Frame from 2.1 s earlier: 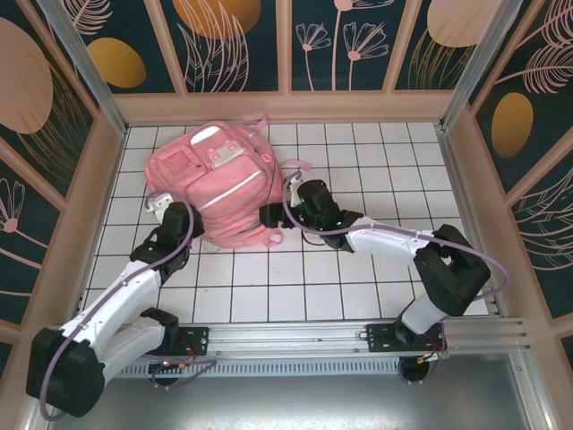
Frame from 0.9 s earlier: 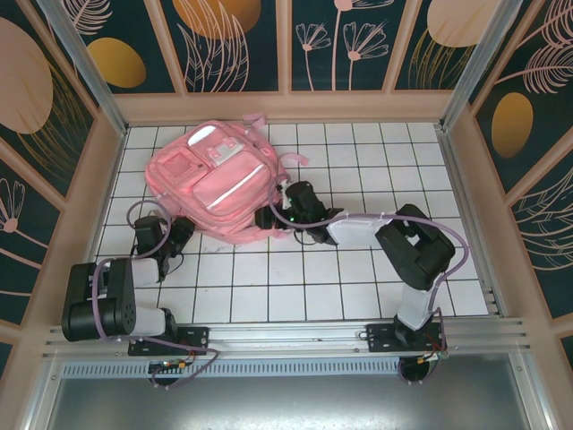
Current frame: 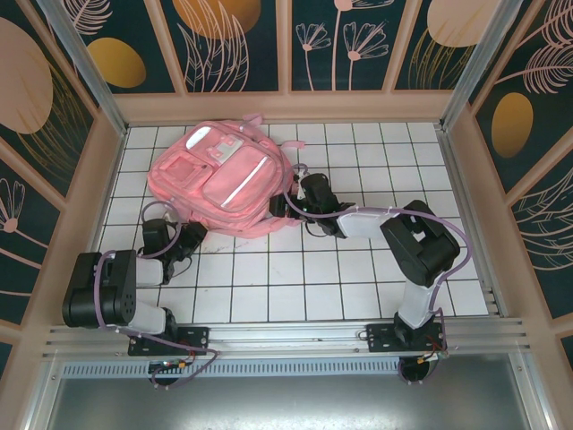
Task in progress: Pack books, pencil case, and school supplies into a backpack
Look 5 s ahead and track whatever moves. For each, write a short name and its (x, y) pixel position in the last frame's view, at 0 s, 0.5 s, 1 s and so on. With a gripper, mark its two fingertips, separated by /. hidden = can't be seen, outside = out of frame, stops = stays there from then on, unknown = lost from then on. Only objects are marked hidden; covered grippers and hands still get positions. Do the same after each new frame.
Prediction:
robot's left gripper: (191, 235)/(195, 229) (199, 235)/(202, 230) (196, 235)/(197, 235) (203, 235)/(203, 235) (238, 233)/(238, 233) (253, 228)/(254, 228) (215, 209)/(232, 201) (194, 225)/(210, 215) (190, 230)/(206, 219) (192, 232)/(209, 221) (219, 236)/(232, 224)
robot's right gripper: (270, 200)/(290, 198) (270, 200)/(290, 198) (270, 200)/(290, 199) (270, 200)/(290, 199) (270, 200)/(290, 199) (273, 201)/(293, 200) (278, 206)/(297, 204) (256, 232)/(266, 230) (252, 230)/(260, 228) (263, 230)/(265, 230) (264, 231)/(264, 231)

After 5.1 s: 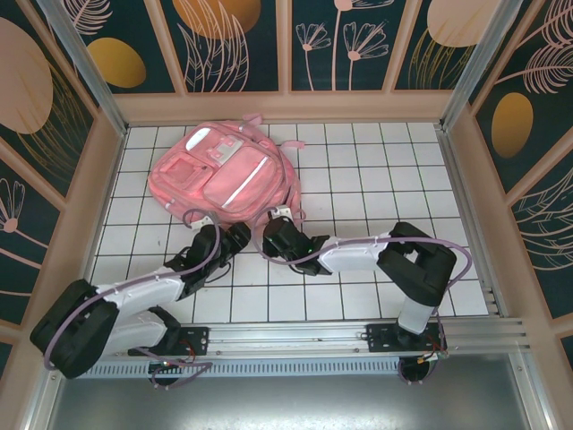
pink backpack: (224, 177) (224, 177) (218, 181) (212, 184) stops
robot's left gripper: (222, 234)/(233, 223) (228, 223)/(228, 223) (188, 231)/(189, 231) (161, 232)/(162, 232) (159, 230)/(168, 216) (210, 235)/(216, 222) (209, 230)/(211, 222) (207, 225)/(207, 225) (207, 226)/(207, 225) (207, 226)/(207, 225) (202, 227)/(202, 226)
robot's right gripper: (265, 231)/(265, 231) (270, 229)/(270, 229) (279, 215)/(280, 215) (281, 221)/(281, 221) (269, 225)/(271, 224) (266, 226)/(272, 223) (269, 228)/(276, 225) (252, 223)/(262, 218) (249, 224)/(258, 217) (247, 221)/(248, 220) (255, 218)/(255, 218)

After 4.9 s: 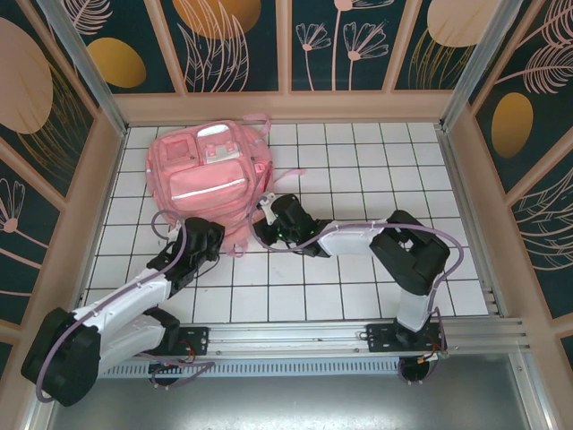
pink backpack: (211, 185) (208, 188) (208, 188) (208, 188) (208, 188) (209, 187) (213, 185) (214, 188) (209, 192) (209, 194) (209, 197)
robot's left gripper: (205, 226)/(205, 225) (189, 233)/(189, 233) (190, 235)/(190, 234) (191, 235)/(191, 235) (191, 235)/(191, 235) (193, 233)/(193, 233) (176, 236)/(176, 235) (206, 234)/(209, 222) (210, 244)/(213, 229) (205, 236)/(205, 236) (188, 242)/(188, 241)
robot's right gripper: (253, 219)/(253, 219) (271, 213)/(272, 213) (232, 229)/(238, 224) (227, 231)/(237, 223) (233, 227)/(236, 226) (243, 220)/(243, 220) (289, 191)/(289, 191) (260, 216)/(260, 216) (242, 227)/(242, 227) (244, 230)/(244, 230) (267, 209)/(267, 208)

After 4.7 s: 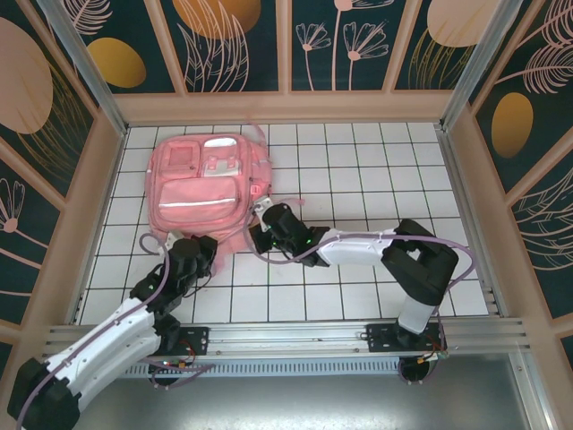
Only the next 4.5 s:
pink backpack: (209, 194) (209, 198) (201, 200) (227, 190) (273, 185) stops
robot's left gripper: (197, 238)/(197, 237) (184, 244)/(185, 243) (180, 244)/(180, 243) (217, 226)/(217, 226) (236, 228)/(245, 214) (188, 202)/(213, 180) (141, 193)/(169, 172) (123, 222)/(149, 202) (134, 213)/(164, 198) (135, 209)/(164, 194)
robot's right gripper: (250, 223)/(250, 223) (272, 201)/(273, 201) (265, 190)/(266, 190) (295, 178)/(295, 178) (336, 169)/(348, 170) (344, 159)/(375, 163) (381, 172)/(414, 179) (395, 189)/(427, 197) stops

